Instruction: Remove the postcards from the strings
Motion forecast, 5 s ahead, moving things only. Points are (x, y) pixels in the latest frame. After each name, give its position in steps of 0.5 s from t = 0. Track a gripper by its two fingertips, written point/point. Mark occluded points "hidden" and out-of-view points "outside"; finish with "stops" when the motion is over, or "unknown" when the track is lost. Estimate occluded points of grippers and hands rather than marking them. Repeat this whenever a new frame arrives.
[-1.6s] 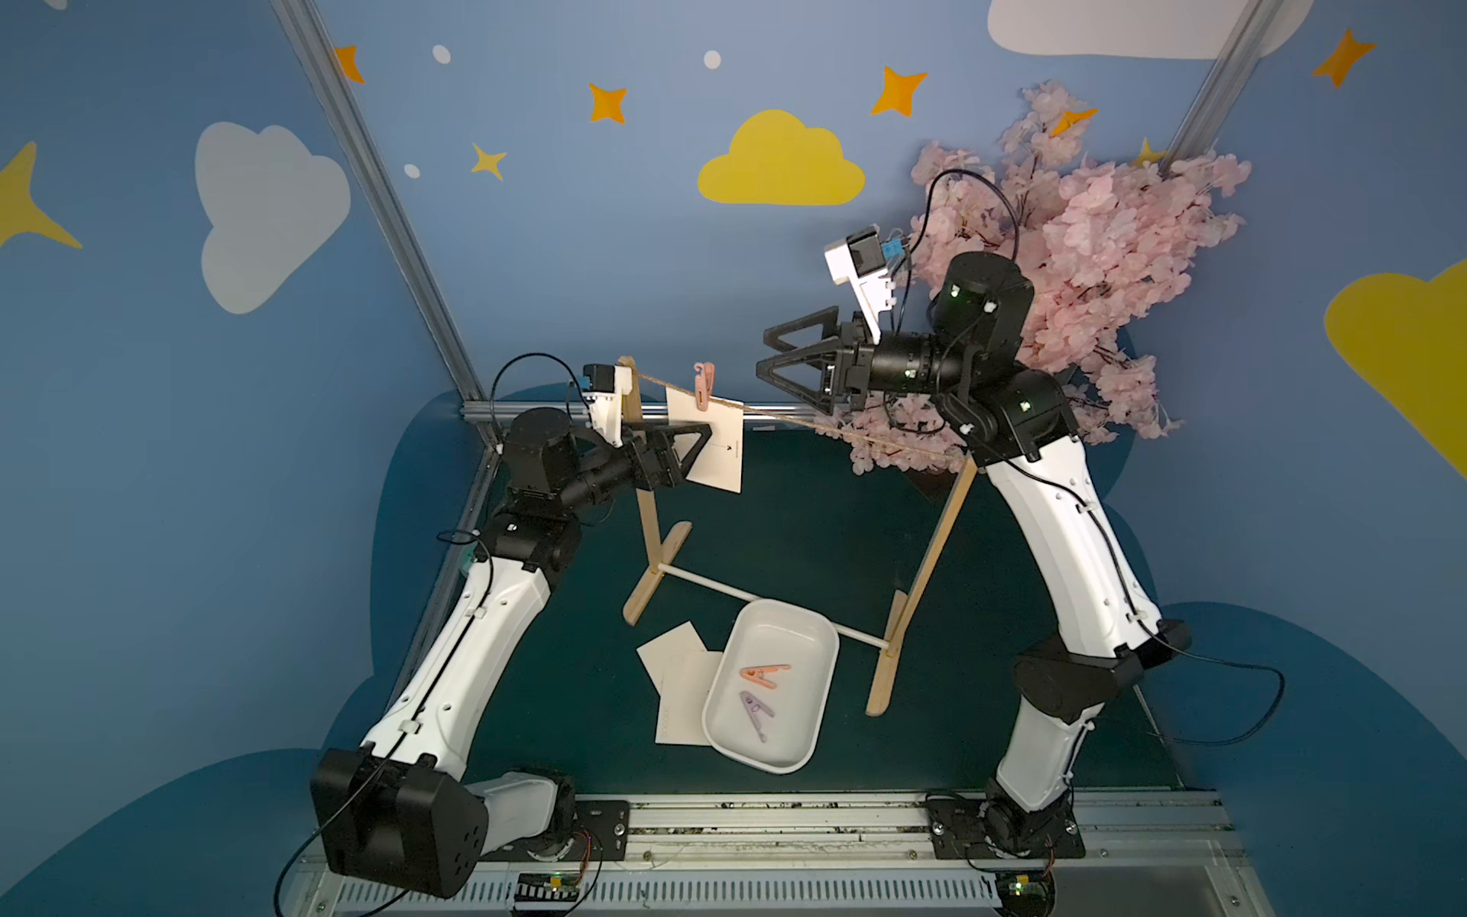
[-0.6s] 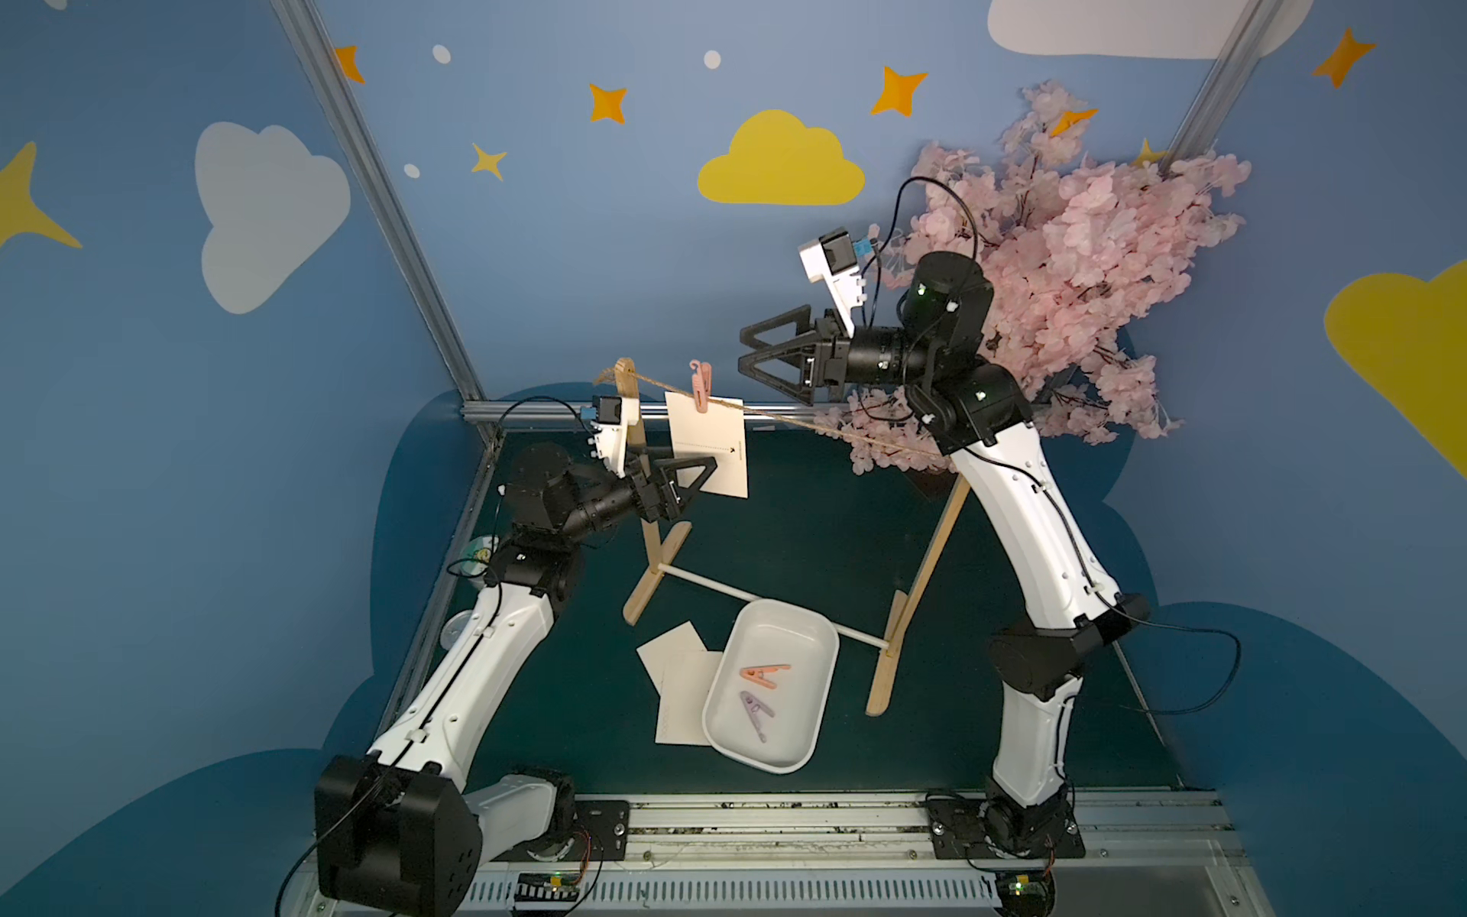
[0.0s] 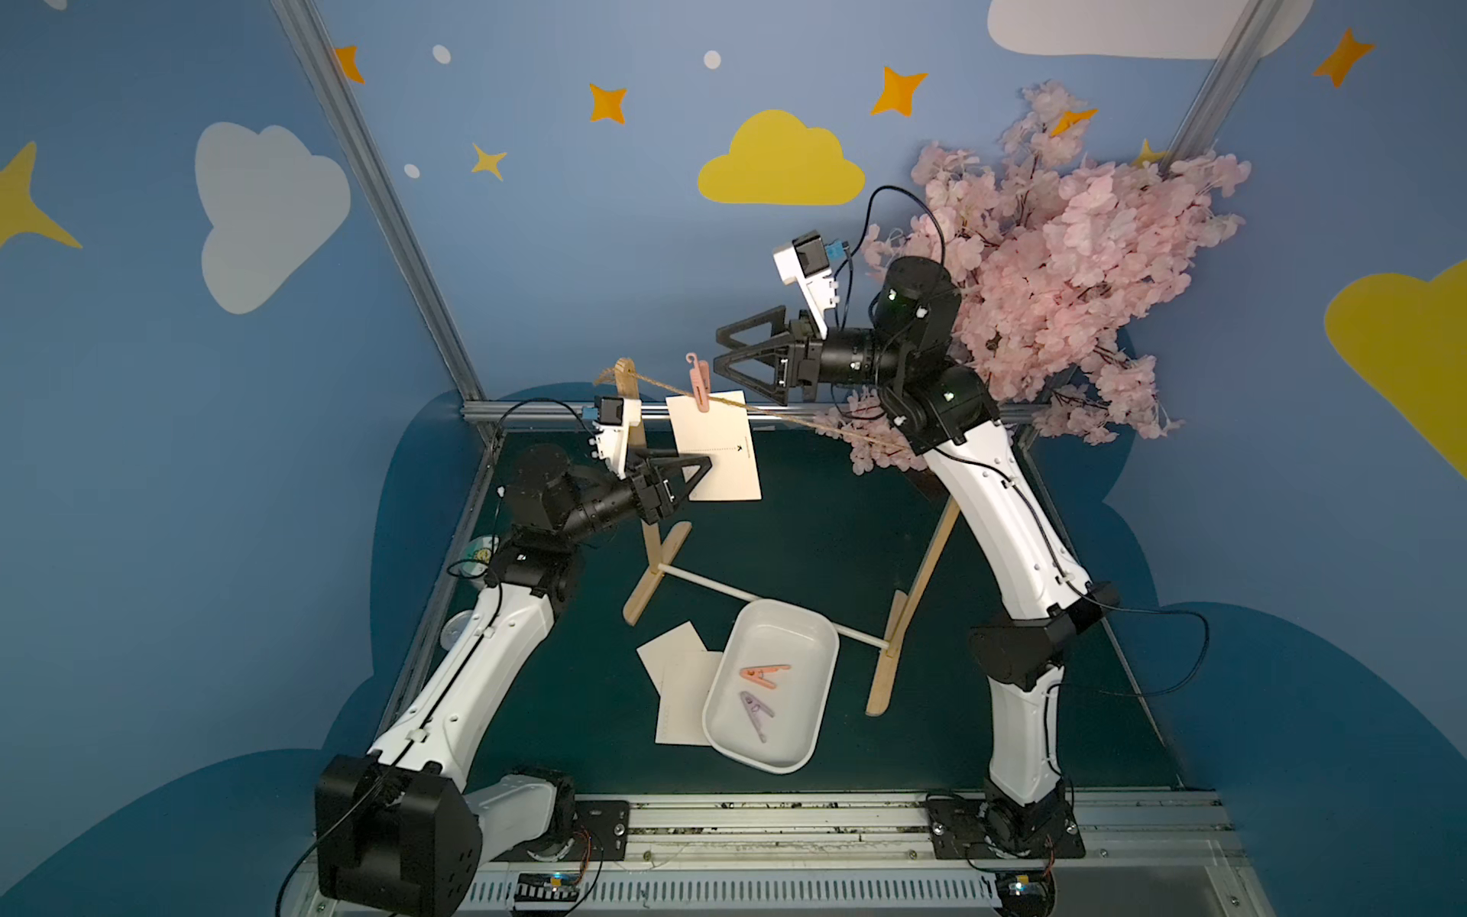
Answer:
right gripper: (713, 362)/(718, 332) (711, 361)/(718, 331) (703, 367)/(712, 338) (692, 376)/(704, 346) (688, 381)/(701, 352) (685, 390)/(701, 361) (686, 392)/(701, 364) (688, 392)/(699, 370) (690, 389)/(700, 378) (694, 382)/(705, 370) (701, 371)/(712, 361)

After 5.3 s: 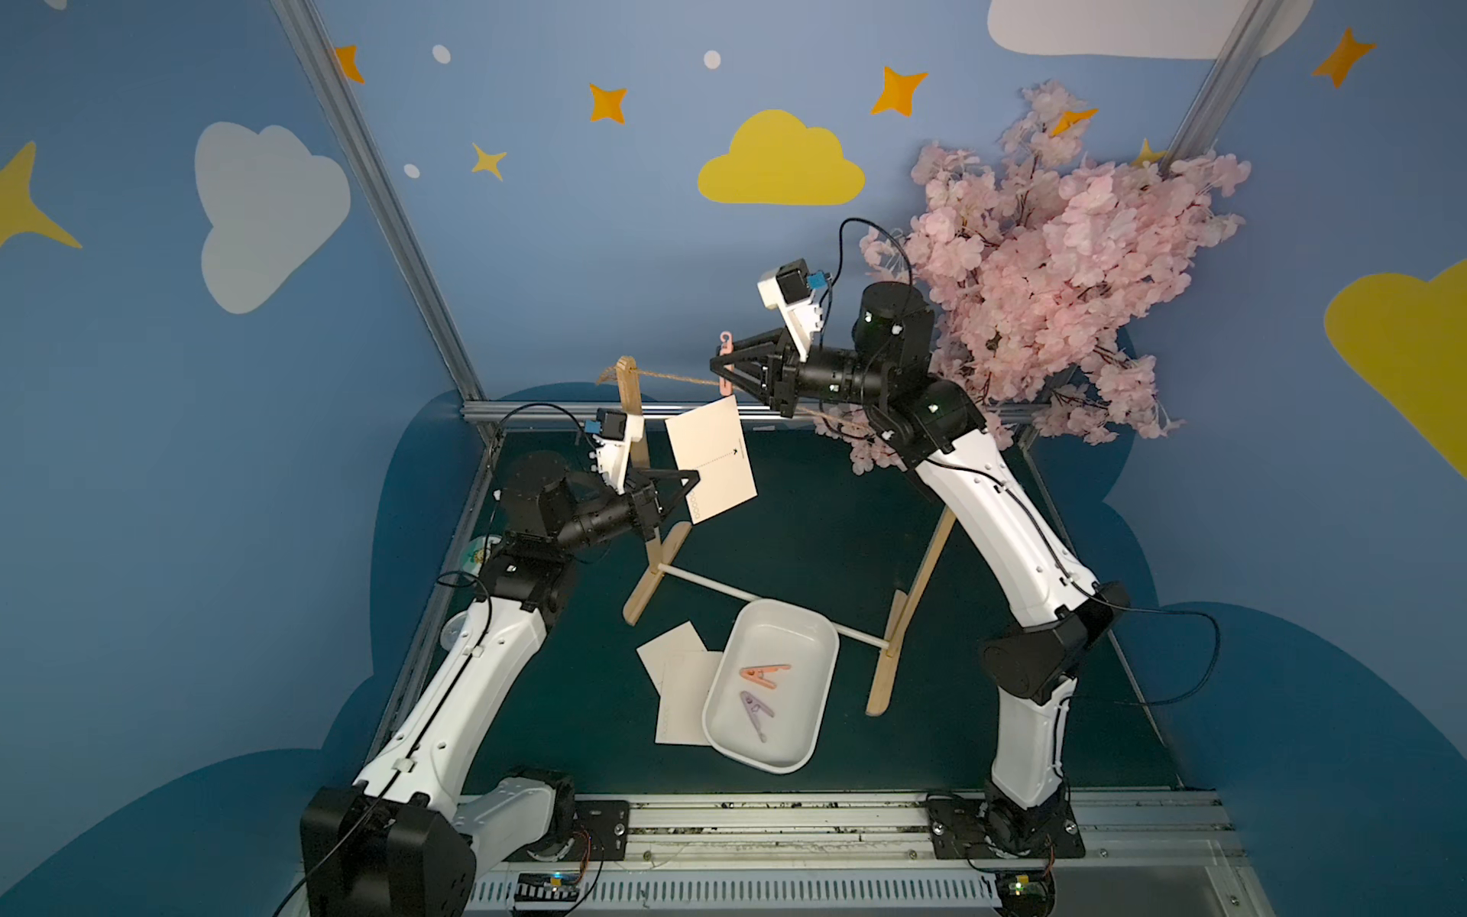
cream postcard: (711, 458) (708, 463) (692, 479) (684, 509) (676, 539) (673, 612) (673, 653) (676, 671) (678, 689) stops
pink clothespin: (727, 365) (724, 358) (733, 381) (751, 430) (768, 479) (755, 584) (749, 639) (747, 660) (745, 681) (734, 695) (737, 701)
left gripper: (699, 475)/(697, 472) (697, 479)/(692, 475) (683, 495)/(678, 493) (675, 525)/(670, 522) (667, 555)/(662, 550) (665, 624)/(661, 619) (664, 655)/(659, 650) (662, 662)/(658, 657) (660, 668)/(656, 664) (671, 660)/(654, 646) (674, 638)/(653, 625)
right gripper: (711, 362)/(720, 355) (708, 355)/(720, 348) (718, 383)/(731, 369) (736, 432)/(748, 417) (754, 481)/(766, 465) (746, 590)/(759, 575) (744, 646)/(756, 632) (745, 667)/(756, 653) (747, 688)/(756, 674) (745, 692)/(762, 671) (780, 670)/(798, 651)

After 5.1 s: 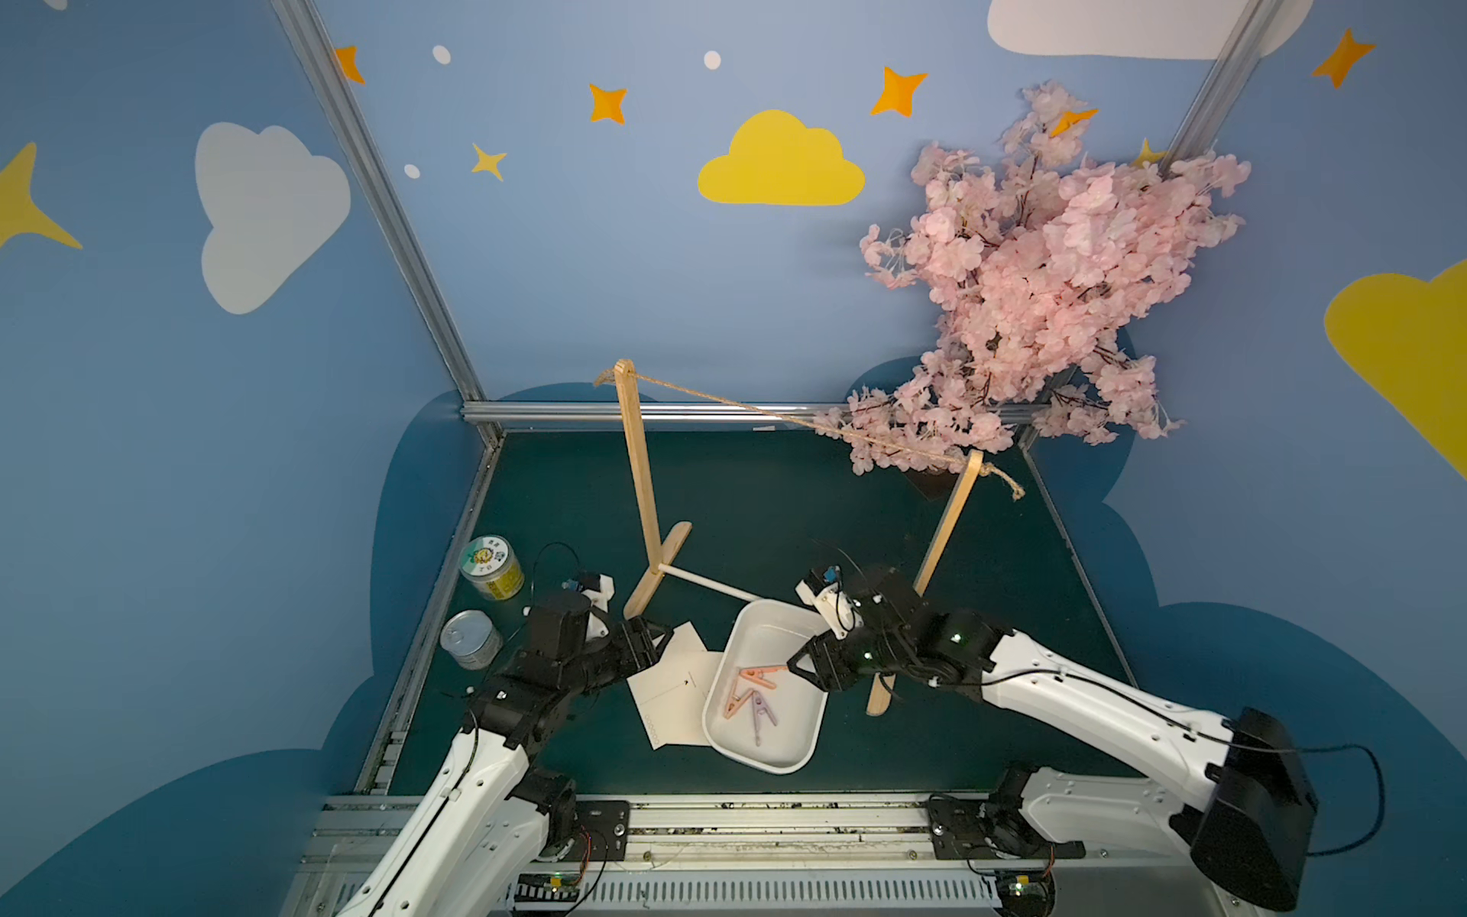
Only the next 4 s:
left gripper: (674, 633)/(653, 621) (672, 621)/(652, 610) (670, 610)/(651, 598) (662, 587)/(644, 575) (635, 548)/(614, 539) (626, 539)/(601, 532) (626, 549)/(601, 543) (626, 559)/(601, 555) (626, 569)/(601, 566)
right gripper: (789, 665)/(807, 646) (844, 672)/(862, 646) (899, 678)/(918, 645) (938, 653)/(958, 617) (944, 596)/(965, 559) (944, 578)/(963, 546) (941, 579)/(961, 552) (937, 581)/(960, 558) (933, 582)/(958, 564)

